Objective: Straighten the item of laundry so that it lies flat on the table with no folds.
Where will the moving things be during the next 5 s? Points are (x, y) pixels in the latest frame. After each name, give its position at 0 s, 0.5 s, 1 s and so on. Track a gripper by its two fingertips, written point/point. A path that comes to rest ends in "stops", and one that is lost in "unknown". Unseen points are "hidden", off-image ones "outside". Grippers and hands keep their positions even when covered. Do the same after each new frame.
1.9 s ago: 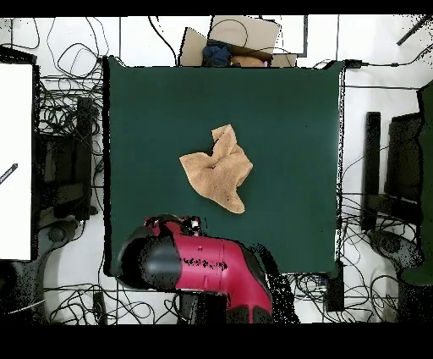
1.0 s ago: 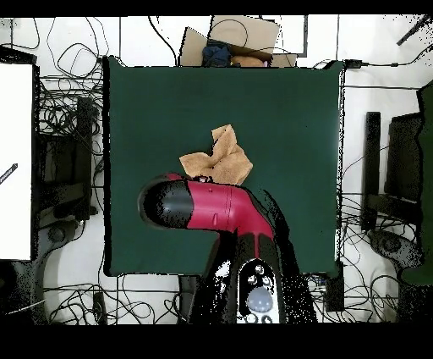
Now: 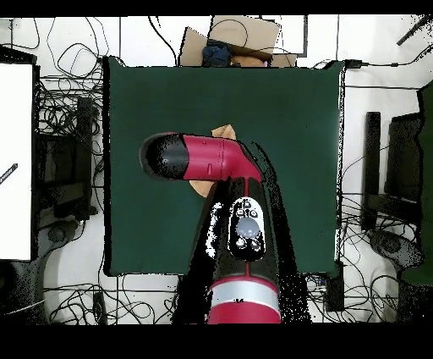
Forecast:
gripper: (179, 144)/(194, 143) (181, 142)/(194, 140) (175, 138)/(188, 136) (165, 143)/(179, 140) (169, 154)/(181, 151) (174, 164)/(187, 161) (181, 170)/(192, 167) (183, 175)/(194, 173) (185, 177)/(196, 175) stops

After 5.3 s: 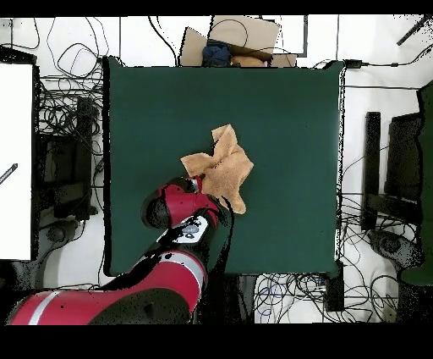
gripper: (187, 177)/(198, 175) (194, 176)/(194, 176) (195, 176)/(195, 176) (195, 176)/(195, 176) (193, 177)/(193, 177) (190, 176)/(190, 176) (189, 173)/(189, 173) (187, 173)/(191, 173) (181, 174)/(193, 172) (177, 174)/(190, 173) (177, 175)/(189, 174)

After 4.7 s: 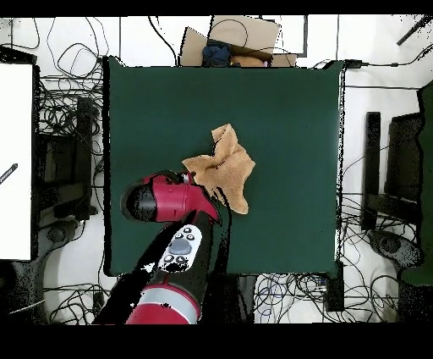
tan towel: (222, 170) (222, 170) (222, 170) (222, 170) (222, 169) (220, 166) (216, 162) stops
gripper: (177, 174)/(189, 173) (177, 175)/(189, 174) (191, 170)/(203, 171) (195, 162)/(207, 162) (194, 160)/(205, 160) (192, 152)/(204, 152) (187, 139)/(199, 139) (187, 138)/(199, 138) (187, 138)/(199, 138) (186, 137)/(198, 138) (184, 136)/(195, 138)

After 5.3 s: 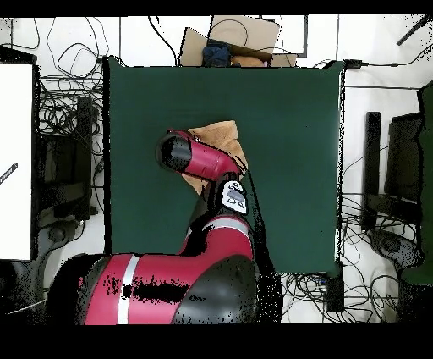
tan towel: (212, 160) (207, 160) (206, 160) (206, 160) (205, 160) (202, 159) (197, 159) (193, 159) stops
gripper: (179, 134)/(191, 137) (173, 135)/(185, 138) (171, 136)/(183, 138) (171, 135)/(183, 138) (170, 135)/(182, 138) (168, 136)/(180, 139) (161, 138)/(173, 141) (154, 139)/(166, 142) (152, 140)/(164, 143) stops

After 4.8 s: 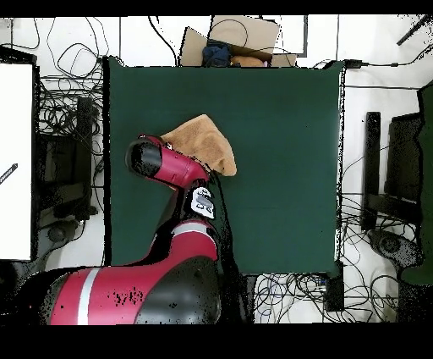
gripper: (151, 140)/(163, 143) (149, 141)/(161, 145) (140, 145)/(152, 148) (136, 148)/(148, 151) (135, 149)/(147, 152) (137, 151)/(150, 154) (135, 158)/(147, 160) (137, 161)/(149, 164) (139, 161)/(151, 163) (144, 162)/(156, 164) (149, 163)/(149, 163)

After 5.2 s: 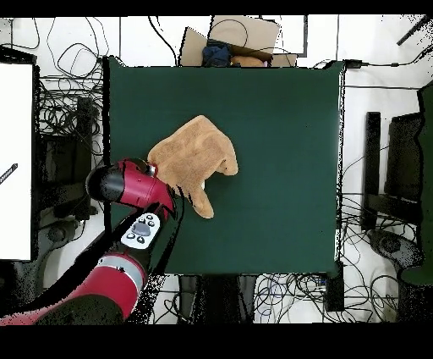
gripper: (149, 163)/(149, 163) (149, 163)/(149, 163) (151, 164)/(151, 164) (154, 168)/(154, 168) (151, 172)/(151, 172) (151, 164)/(151, 164) (154, 163)/(154, 163) (163, 159)/(163, 159) (164, 161)/(164, 161) (151, 158)/(163, 162) (149, 160)/(161, 164)

